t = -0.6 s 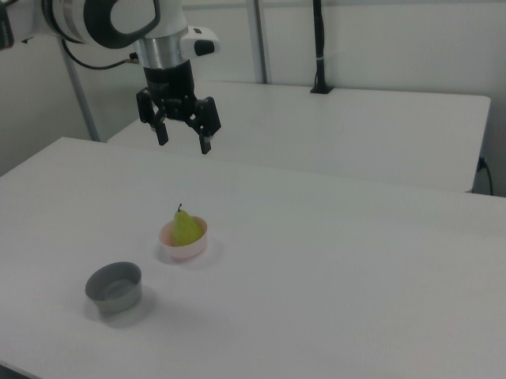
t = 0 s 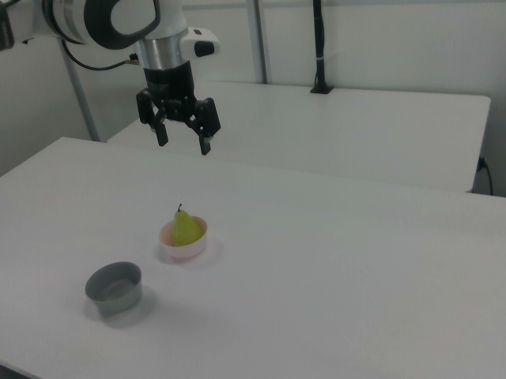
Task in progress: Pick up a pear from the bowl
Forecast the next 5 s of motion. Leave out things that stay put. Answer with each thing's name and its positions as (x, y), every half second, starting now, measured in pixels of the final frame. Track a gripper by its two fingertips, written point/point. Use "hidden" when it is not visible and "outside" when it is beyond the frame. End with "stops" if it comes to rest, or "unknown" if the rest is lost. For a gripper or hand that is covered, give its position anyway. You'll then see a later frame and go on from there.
green pear: (186, 228) (186, 228) (186, 228) (186, 228) (186, 228) (186, 227) (186, 225) (183, 215) (174, 185) (178, 161) (232, 159)
gripper: (205, 152)/(166, 145) (210, 153)/(167, 151) (200, 161)/(160, 159) (186, 191)/(154, 186) (196, 213)/(166, 209) (202, 226)/(173, 223) (200, 228)/(177, 225) (193, 212)/(169, 209) (182, 181)/(157, 178) (191, 159)/(164, 156) (250, 153)/(219, 153)

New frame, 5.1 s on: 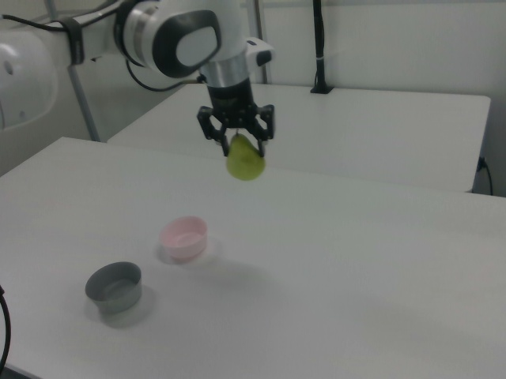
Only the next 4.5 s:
green pear: (245, 158) (284, 195) (301, 217) (301, 229) (301, 240) stops
gripper: (262, 154)/(230, 155) (310, 183)/(280, 183) (320, 219)/(291, 217) (317, 233)/(289, 229) (316, 238)/(289, 234) (321, 232)/(285, 226) (299, 198)/(262, 191) (229, 158)/(192, 148) (197, 150)/(160, 138) (197, 152)/(158, 145)

